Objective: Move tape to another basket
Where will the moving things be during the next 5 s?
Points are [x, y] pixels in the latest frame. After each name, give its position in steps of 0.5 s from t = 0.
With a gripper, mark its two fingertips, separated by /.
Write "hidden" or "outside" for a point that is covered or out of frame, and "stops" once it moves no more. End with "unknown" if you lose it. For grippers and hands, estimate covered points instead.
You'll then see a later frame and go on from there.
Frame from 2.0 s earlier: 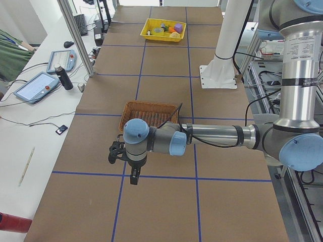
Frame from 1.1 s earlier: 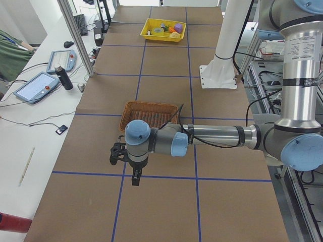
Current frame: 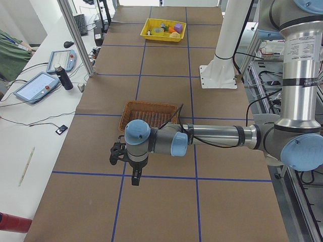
yellow tape roll: [158, 32] [158, 32] [158, 32] [158, 32] [158, 32] [158, 32] [158, 32] [158, 32] [156, 29] [155, 27] [152, 24]
robot's left gripper: [137, 182]/[141, 163] [136, 180]/[140, 161] [132, 175]/[137, 157] [130, 172]/[136, 155] [128, 170]/[132, 152] [128, 167]/[131, 149] [128, 167]/[131, 149] [128, 167]/[131, 149] [127, 167]/[131, 149] [127, 166]/[130, 148] [125, 164]/[129, 147]
robot's right gripper: [162, 6]/[162, 2] [161, 5]/[161, 1] [156, 4]/[155, 0] [155, 9]/[152, 6] [157, 19]/[152, 16] [157, 25]/[153, 23] [158, 29]/[153, 27] [159, 32]/[155, 29] [159, 33]/[156, 31] [155, 29]/[154, 28] [151, 24]/[150, 24]

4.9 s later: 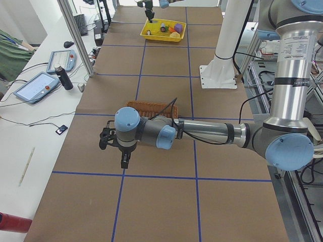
yellow tape roll: [153, 25] [146, 23] [147, 32] [149, 41] [153, 45] [158, 44] [164, 42] [168, 40] [172, 39] stops
robot's left gripper: [126, 165]/[129, 147] [121, 160]/[125, 143] [110, 156]/[115, 139] [101, 144]/[107, 128] [107, 121]/[111, 104] [121, 85]/[118, 70] [138, 67]/[133, 52] [155, 50]/[149, 36] [163, 43]/[156, 30] [167, 43]/[160, 31] [171, 42]/[165, 30]
robot's right gripper: [152, 25]/[151, 24] [146, 23]/[145, 23] [144, 31]/[144, 31] [148, 45]/[148, 45] [153, 49]/[153, 49] [158, 47]/[158, 49] [164, 46]/[164, 48] [169, 45]/[168, 47] [172, 43]/[171, 46] stops

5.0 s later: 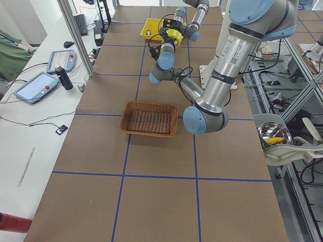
yellow tape roll: [174, 38] [174, 38] [174, 38] [175, 38] [176, 38] [170, 40] [165, 41] [158, 43] [141, 56] [124, 70] [122, 84]
robot's left gripper: [171, 42]/[165, 30] [172, 40]/[166, 28] [173, 39]/[166, 28] [171, 36]/[167, 30] [171, 35]/[170, 32] [172, 35]/[170, 32] [171, 36]/[169, 33] [155, 38]/[154, 35] [129, 49]/[128, 46] [116, 62]/[117, 59] [117, 80]/[117, 77]
robot's right gripper: [172, 44]/[171, 46] [172, 44]/[171, 46] [172, 44]/[171, 46] [172, 44]/[171, 46] [172, 40]/[171, 46] [170, 35]/[169, 45] [158, 28]/[156, 35] [147, 16]/[147, 20] [141, 8]/[140, 11] [136, 5]/[136, 5] [139, 4]/[138, 0]

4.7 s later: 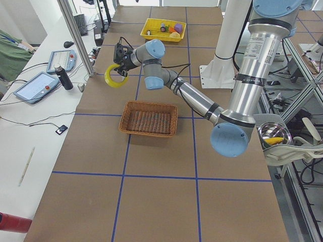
yellow tape roll: [116, 76] [128, 92] [139, 108] [149, 110] [151, 115] [152, 119] stops
robot's left gripper: [116, 70]/[116, 67] [121, 92]/[121, 89] [139, 104]/[139, 101] [150, 107]/[150, 104] [150, 110]/[150, 108] [147, 116]/[148, 109] [142, 116]/[143, 106] [129, 128]/[134, 117] [128, 165]/[133, 149] [130, 177]/[133, 159] [132, 181]/[136, 163]
robot's right gripper: [137, 4]/[135, 2] [143, 3]/outside [152, 3]/outside [158, 5]/[156, 0] [161, 5]/[159, 0] [161, 2]/outside [161, 1]/outside [161, 1]/outside [162, 2]/outside [160, 2]/outside [159, 4]/outside

